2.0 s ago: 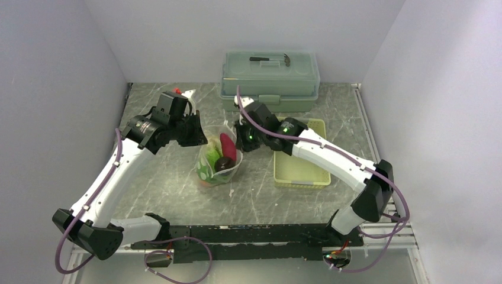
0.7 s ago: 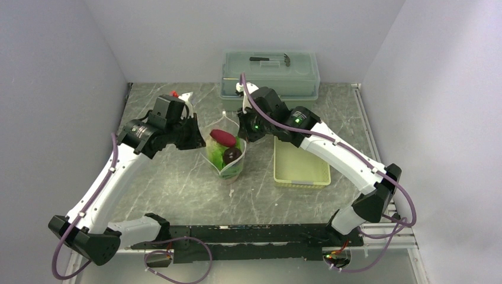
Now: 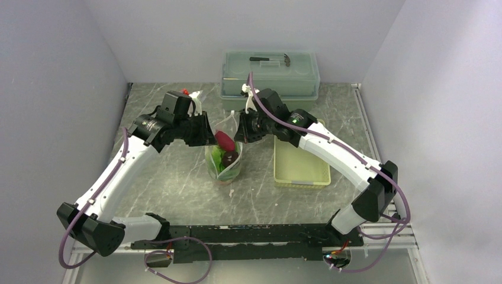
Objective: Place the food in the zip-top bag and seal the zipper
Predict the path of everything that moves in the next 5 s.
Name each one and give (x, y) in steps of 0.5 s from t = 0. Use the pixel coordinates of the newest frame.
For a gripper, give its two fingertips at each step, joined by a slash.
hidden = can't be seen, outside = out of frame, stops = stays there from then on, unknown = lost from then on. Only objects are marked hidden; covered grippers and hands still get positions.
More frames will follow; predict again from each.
clear polka-dot zip-top bag with toy food: (224, 151) (224, 153) (225, 154) (228, 155) (228, 155) (228, 155) (229, 155) (230, 155) (220, 155) (212, 160) (214, 174)
robot's left gripper: (214, 143)/(217, 142) (212, 143)/(221, 142) (217, 144)/(226, 144) (215, 145)/(226, 145) (199, 145)/(214, 146) (196, 162)/(213, 163) (201, 160)/(216, 161) (211, 155)/(211, 155) (210, 148)/(210, 148) (207, 155)/(207, 155) (212, 165)/(212, 165)
robot's right gripper: (235, 138)/(236, 138) (233, 135)/(233, 135) (229, 134)/(230, 134) (226, 135)/(226, 135) (225, 135)/(226, 135) (225, 135)/(225, 135) (225, 134)/(225, 134) (225, 134)/(225, 134) (230, 129)/(233, 129) (235, 128)/(247, 124) (251, 137)/(262, 122)

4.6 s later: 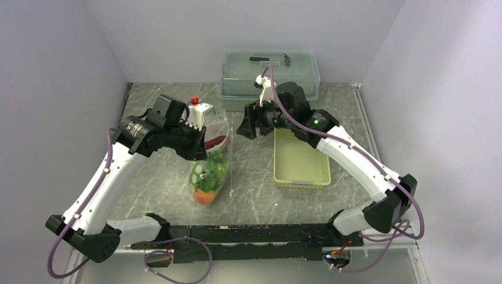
clear polka-dot zip-top bag with toy food: (211, 162) (215, 178) (220, 194) (220, 202) (219, 206) (216, 208) (215, 209) (227, 199) (255, 193) (235, 196) (239, 195)
robot's left gripper: (207, 157)/(207, 157) (213, 170)/(213, 170) (212, 189)/(212, 189) (210, 200)/(210, 200) (210, 202)/(210, 202) (208, 203)/(208, 203) (207, 202)/(207, 202) (209, 193)/(209, 198) (222, 173)/(223, 182) (232, 163)/(234, 173) (239, 159)/(242, 173)
robot's right gripper: (238, 131)/(251, 124) (256, 145)/(266, 125) (260, 165)/(261, 138) (259, 174)/(255, 148) (255, 179)/(249, 155) (254, 183)/(248, 164) (250, 176)/(250, 176) (255, 175)/(255, 174) (257, 175)/(257, 174) (249, 177)/(249, 176) (247, 179)/(247, 178)

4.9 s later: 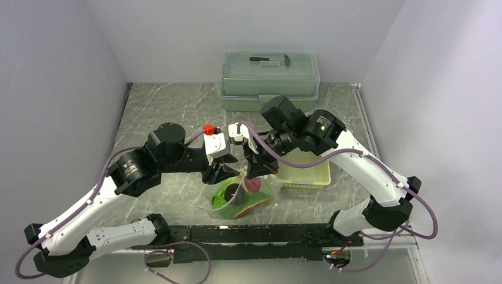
clear polka-dot zip-top bag with toy food: (239, 195) (236, 196) (233, 197) (239, 194) (235, 191) (228, 191) (223, 195) (222, 197) (224, 195) (226, 194) (229, 194)
robot's left gripper: (237, 161)/(240, 173) (241, 157)/(243, 172) (244, 162)/(245, 177) (244, 166)/(246, 180) (243, 168)/(245, 177) (240, 171)/(240, 171) (237, 178)/(237, 178) (236, 179)/(236, 179) (235, 177)/(235, 177) stops
robot's right gripper: (247, 177)/(247, 177) (247, 179)/(247, 179) (246, 175)/(246, 174) (242, 169)/(242, 169) (241, 167)/(241, 167) (241, 167)/(241, 166) (239, 163)/(241, 152) (251, 173)/(253, 151) (253, 181)/(255, 156) (244, 175)/(244, 162) (243, 172)/(243, 165)

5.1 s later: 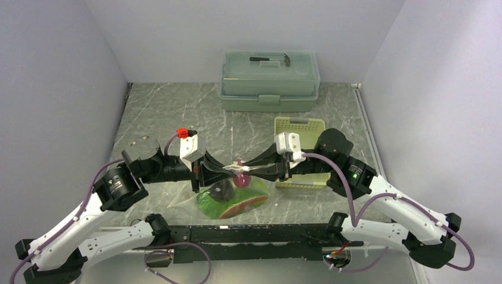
clear polka-dot zip-top bag with toy food: (229, 194) (232, 194) (241, 194) (240, 196) (240, 194) (240, 195) (239, 195) (240, 192) (245, 183) (250, 175) (257, 165)
robot's left gripper: (235, 173)/(235, 173) (235, 174)/(235, 174) (232, 164)/(234, 178) (234, 161)/(237, 176) (240, 163)/(242, 173) (243, 164)/(244, 171) (245, 168)/(245, 168) stops
robot's right gripper: (243, 172)/(242, 165) (241, 169)/(241, 169) (241, 172)/(241, 172) (241, 175)/(241, 175) (243, 171)/(243, 171) (243, 171)/(243, 171) (243, 172)/(243, 172) (245, 169)/(245, 168) (249, 160)/(249, 160) (254, 149)/(254, 149) (265, 135)/(265, 134)

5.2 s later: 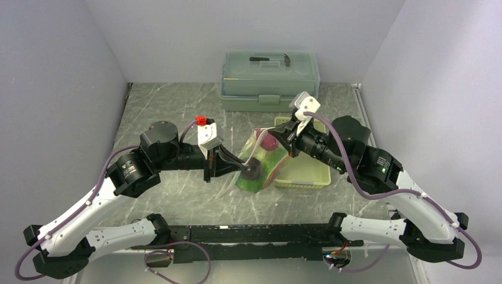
clear polka-dot zip-top bag with toy food: (260, 161) (267, 148) (274, 142) (274, 140) (281, 137) (274, 141) (274, 141) (257, 156) (251, 162) stops
robot's left gripper: (245, 166)/(245, 166) (240, 162)/(240, 162) (235, 162)/(235, 162) (228, 163)/(228, 163) (223, 159)/(228, 168) (222, 143)/(236, 166) (223, 132)/(239, 154) (227, 128)/(243, 151) (235, 135)/(249, 158) (239, 142)/(251, 163) (247, 154)/(247, 154)
robot's right gripper: (270, 127)/(270, 127) (281, 116)/(281, 115) (292, 108)/(292, 108) (296, 105)/(296, 105) (299, 104)/(299, 103) (294, 107)/(294, 107) (280, 115)/(280, 115) (266, 127)/(266, 126) (258, 135)/(258, 134) stops

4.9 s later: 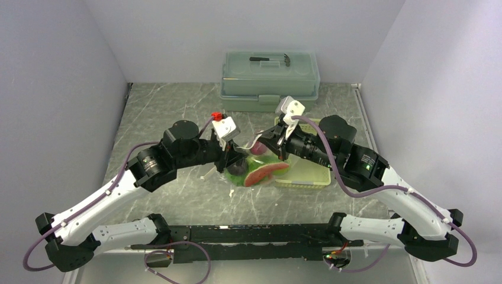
clear polka-dot zip-top bag with toy food: (251, 162) (248, 163) (239, 159) (226, 140) (214, 126) (223, 133) (229, 146) (232, 150) stops
robot's left gripper: (247, 153)/(247, 154) (244, 154)/(244, 154) (232, 149)/(232, 149) (221, 128)/(221, 128) (211, 115)/(211, 115) (229, 129)/(229, 129) (234, 146)/(239, 151) (232, 153)/(251, 164) (233, 148)/(252, 159) (207, 138)/(228, 142) (184, 130)/(207, 131)
robot's right gripper: (256, 135)/(256, 135) (253, 135)/(256, 131) (261, 130)/(268, 121) (267, 128)/(276, 119) (277, 128)/(287, 119) (281, 132)/(293, 122) (279, 133)/(296, 120) (274, 137)/(291, 123) (271, 139)/(290, 125) (282, 133)/(303, 126) (294, 130)/(315, 129)

